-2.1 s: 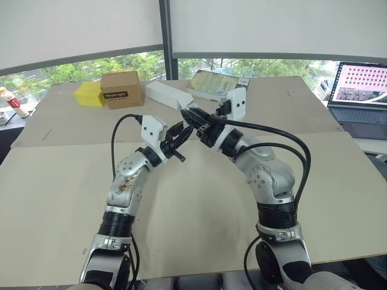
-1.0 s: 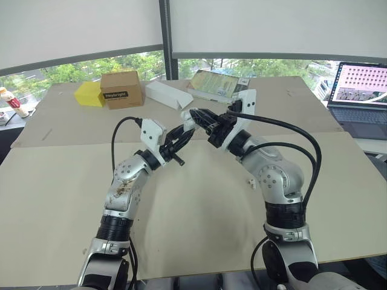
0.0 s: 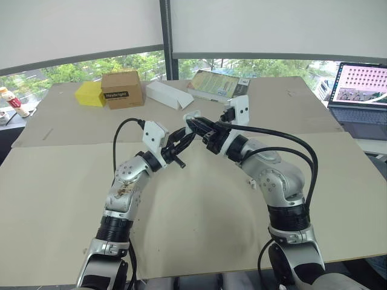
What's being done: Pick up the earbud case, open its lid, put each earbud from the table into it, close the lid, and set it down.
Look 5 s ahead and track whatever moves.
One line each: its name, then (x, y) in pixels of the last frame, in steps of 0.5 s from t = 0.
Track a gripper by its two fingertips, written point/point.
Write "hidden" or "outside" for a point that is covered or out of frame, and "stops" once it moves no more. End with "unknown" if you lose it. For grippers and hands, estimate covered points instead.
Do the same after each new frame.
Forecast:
white earbud case: (193, 122) (192, 122) (187, 125) (185, 127) (184, 127) (184, 127) (182, 129) (177, 133) stops
white earbud: hidden (189, 124) (186, 127) (184, 128) (183, 129) (183, 129) (182, 130) (177, 135) stops
white earbud: (253, 184) (253, 184) (254, 184) hidden hidden hidden hidden (336, 218) stops
left gripper: (188, 127)/(196, 132) (187, 127)/(195, 132) (183, 130)/(191, 134) (180, 131)/(188, 136) (180, 132)/(187, 137) (180, 132)/(187, 137) (178, 133)/(186, 138) (173, 138)/(181, 142) (174, 138)/(183, 142) stops
right gripper: (186, 120)/(193, 117) (191, 114)/(201, 112) (223, 145)/(231, 144) (248, 178)/(254, 176) (253, 185)/(259, 182) (267, 189)/(271, 188) (323, 212)/(326, 210) (334, 220)/(338, 216) stops

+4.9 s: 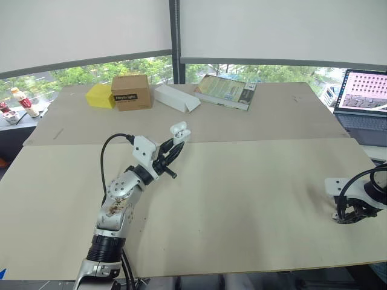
white earbud case: (180, 133) (180, 133) (180, 133) (180, 134) (183, 134) (190, 136) (199, 128) (202, 127) stops
white earbud: (180, 135) (179, 135) (179, 135) (180, 135) (182, 137) (188, 138) (197, 129) (200, 127) stops
white earbud: (335, 216) (334, 216) (333, 217) (330, 218) hidden (248, 142) (222, 107) (212, 115) (211, 118) (212, 123) (211, 126)
left gripper: (176, 138)/(184, 142) (176, 138)/(184, 142) (176, 138)/(184, 142) (176, 138)/(185, 143) (178, 139)/(186, 143) (185, 141)/(193, 145) (193, 133)/(202, 137) (196, 131)/(205, 136) (197, 131)/(206, 137) stops
right gripper: (336, 219)/(338, 214) (334, 218)/(337, 213) (331, 216)/(334, 213) (324, 216)/(327, 213) (307, 204)/(308, 199) (246, 144)/(248, 138) (218, 109)/(222, 102) (208, 116)/(212, 109) (208, 119)/(211, 112) (210, 125)/(212, 117) (208, 128)/(212, 118)

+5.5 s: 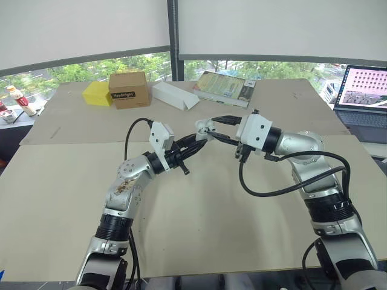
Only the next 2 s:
white earbud case: (205, 129) (205, 130) (219, 137) (211, 147) (207, 153)
white earbud: (203, 130) (203, 131) (217, 138) hidden hidden
white earbud: (210, 129) (210, 129) (224, 138) hidden hidden
left gripper: (199, 134)/(207, 140) (198, 134)/(207, 140) (211, 141)/(219, 149) (204, 149)/(211, 155) (200, 153)/(207, 158)
right gripper: (207, 132)/(212, 119) (241, 119)/(244, 115) (212, 118)/(218, 116) (219, 129)/(225, 121) (224, 135)/(230, 124)

